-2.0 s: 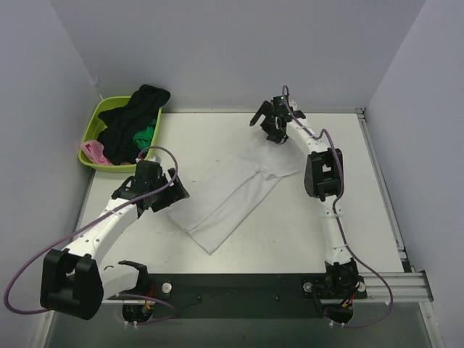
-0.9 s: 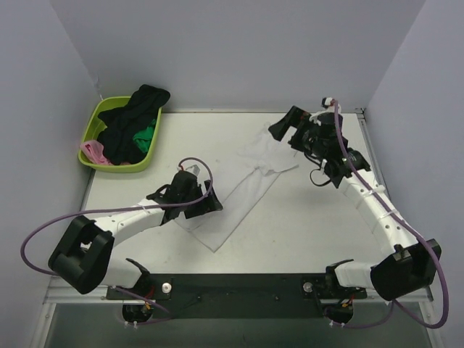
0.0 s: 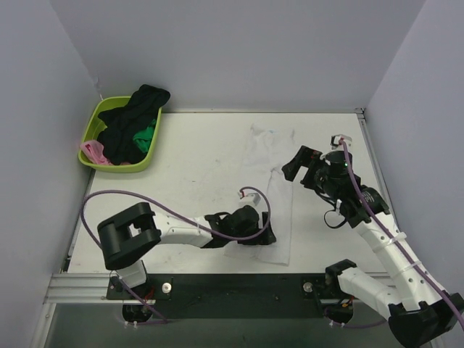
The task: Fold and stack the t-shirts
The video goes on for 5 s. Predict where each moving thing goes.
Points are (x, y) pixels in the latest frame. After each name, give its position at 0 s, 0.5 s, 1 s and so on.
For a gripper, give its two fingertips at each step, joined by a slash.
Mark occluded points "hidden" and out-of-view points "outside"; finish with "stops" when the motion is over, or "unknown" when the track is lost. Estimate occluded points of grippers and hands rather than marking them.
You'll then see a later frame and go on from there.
white t-shirt: (264, 196) (273, 198) (273, 198) (273, 198) (267, 196) (257, 194) stops
left gripper: (276, 241)/(266, 212) (279, 232)/(272, 202) (229, 202)/(214, 175) (213, 200)/(196, 175) (207, 204)/(189, 178) (206, 210)/(188, 184) (217, 234)/(202, 205) (235, 246)/(225, 219) (245, 253)/(239, 230) (243, 252)/(240, 239) (240, 251)/(239, 246)
right gripper: (284, 173)/(305, 186) (285, 180)/(304, 190) (261, 184)/(282, 191) (245, 179)/(266, 186) (230, 174)/(251, 181) (224, 169)/(245, 175) (241, 160)/(261, 166) (269, 191)/(289, 199) (286, 214)/(305, 223) (286, 224)/(305, 232) (285, 242)/(301, 247)

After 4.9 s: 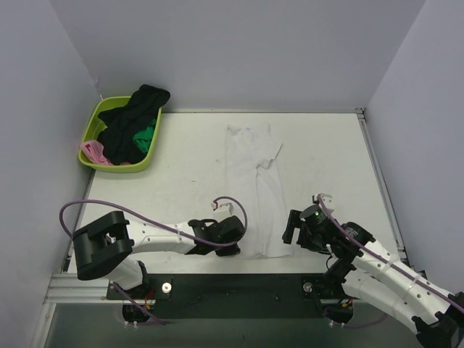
white t-shirt: (257, 194) (257, 194) (257, 194) (256, 193) (253, 196) (250, 196) (249, 187) (249, 179) (249, 173) stops
left gripper: (240, 251)/(239, 246) (240, 251)/(239, 246) (240, 251)/(239, 247) (240, 251)/(239, 248) (235, 256)/(233, 253) (230, 253)/(228, 250) (229, 231)/(227, 228) (229, 208)/(228, 205) (231, 185)/(230, 182) (232, 175)/(231, 171) (224, 148)/(210, 127)
right gripper: (285, 241)/(302, 246) (285, 246)/(299, 250) (284, 251)/(296, 254) (285, 250)/(291, 252) (283, 252)/(287, 254) (279, 249)/(282, 251) (274, 230)/(277, 233) (272, 205)/(274, 207) (269, 176)/(272, 179) (268, 168)/(271, 170) (266, 152)/(281, 159)

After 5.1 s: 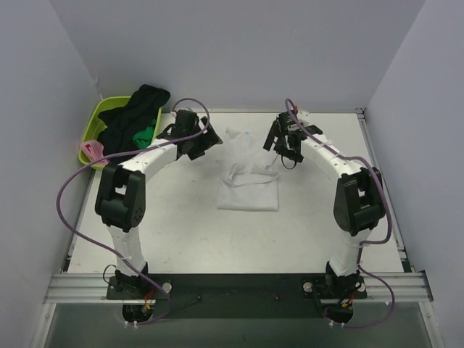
white t-shirt: (248, 171) (248, 171) (248, 171) (248, 170) (248, 169) (248, 167) (247, 163) stops
left gripper: (222, 142)/(205, 117) (237, 186)/(216, 161) (242, 194)/(219, 172) (245, 196)/(221, 175) (248, 198)/(223, 179) (248, 199)/(223, 182) (247, 200)/(221, 184) (245, 201)/(219, 186) (245, 205)/(218, 187) (249, 166)/(231, 142) (218, 179)/(205, 153)
right gripper: (265, 148)/(283, 157) (245, 177)/(263, 180) (238, 185)/(259, 189) (233, 184)/(254, 189) (229, 182)/(249, 188) (229, 180)/(249, 187) (227, 171)/(248, 178) (227, 143)/(247, 149) (237, 145)/(255, 150) (250, 167)/(266, 169) (239, 185)/(255, 184)

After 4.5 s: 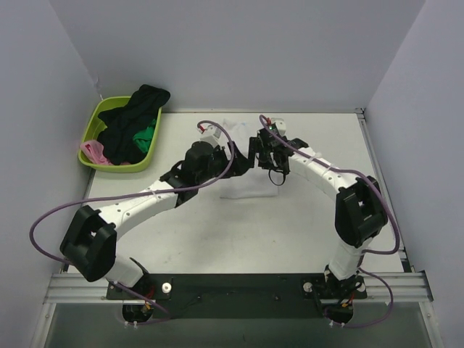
white t-shirt: (248, 159) (248, 159) (244, 172) (239, 191) (237, 203) stops
left gripper: (250, 165)/(233, 141) (220, 178)/(206, 152) (207, 188)/(193, 162) (207, 201)/(192, 176) (218, 211)/(202, 185) (236, 212)/(220, 186) (241, 207)/(224, 182) (239, 201)/(221, 177) (231, 199)/(210, 175) (220, 225)/(201, 198) (219, 246)/(203, 218)
right gripper: (250, 166)/(266, 168) (239, 184)/(256, 184) (231, 207)/(247, 206) (221, 228)/(236, 231) (223, 230)/(236, 239) (237, 221)/(249, 231) (241, 223)/(253, 233) (239, 225)/(252, 234) (258, 225)/(275, 230) (263, 226)/(283, 232) (259, 229)/(279, 235)

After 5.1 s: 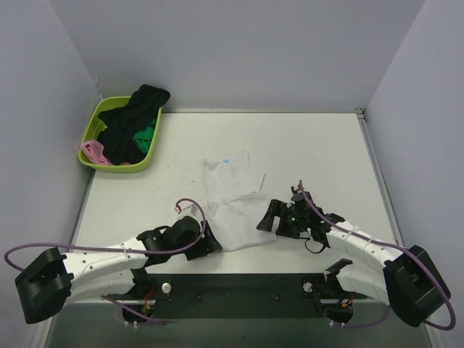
white t-shirt: (237, 203) (237, 203) (239, 204) (239, 208) (239, 201) (239, 190) (237, 180) (235, 172) (232, 163) (234, 174) (238, 199)
left gripper: (222, 249)/(205, 221) (219, 251)/(213, 241) (221, 247)/(219, 244) (211, 249)/(209, 246) (215, 222)/(214, 219) (215, 201)/(213, 198) (214, 184)/(207, 178) (213, 169)/(199, 157) (213, 153)/(191, 137) (211, 160)/(187, 141) (208, 184)/(186, 163)
right gripper: (258, 229)/(278, 235) (261, 233)/(278, 239) (265, 241)/(269, 244) (265, 243)/(268, 246) (262, 221)/(265, 224) (262, 191)/(264, 194) (255, 170)/(261, 174) (244, 154)/(256, 161) (233, 139)/(251, 148) (230, 150)/(250, 159) (232, 180)/(251, 186)

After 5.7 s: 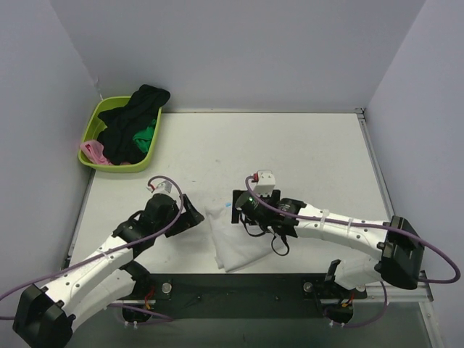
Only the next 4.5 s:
white t-shirt: (244, 234) (244, 234) (245, 234) (245, 234) (245, 234) (243, 229) (240, 222) (237, 213) (236, 206) (236, 201)
left gripper: (204, 218)/(184, 194) (215, 232)/(201, 208) (219, 233)/(210, 218) (218, 232)/(214, 225) (216, 233)/(214, 230) (215, 225)/(214, 222) (215, 215)/(214, 212) (209, 206)/(208, 203) (203, 195)/(202, 192) (202, 190)/(200, 187)
right gripper: (235, 223)/(252, 225) (253, 221)/(268, 222) (260, 226)/(273, 225) (260, 227)/(273, 226) (258, 225)/(267, 225) (262, 220)/(267, 221) (266, 213)/(270, 216) (265, 204)/(269, 207) (253, 186)/(256, 188) (243, 172)/(246, 174)

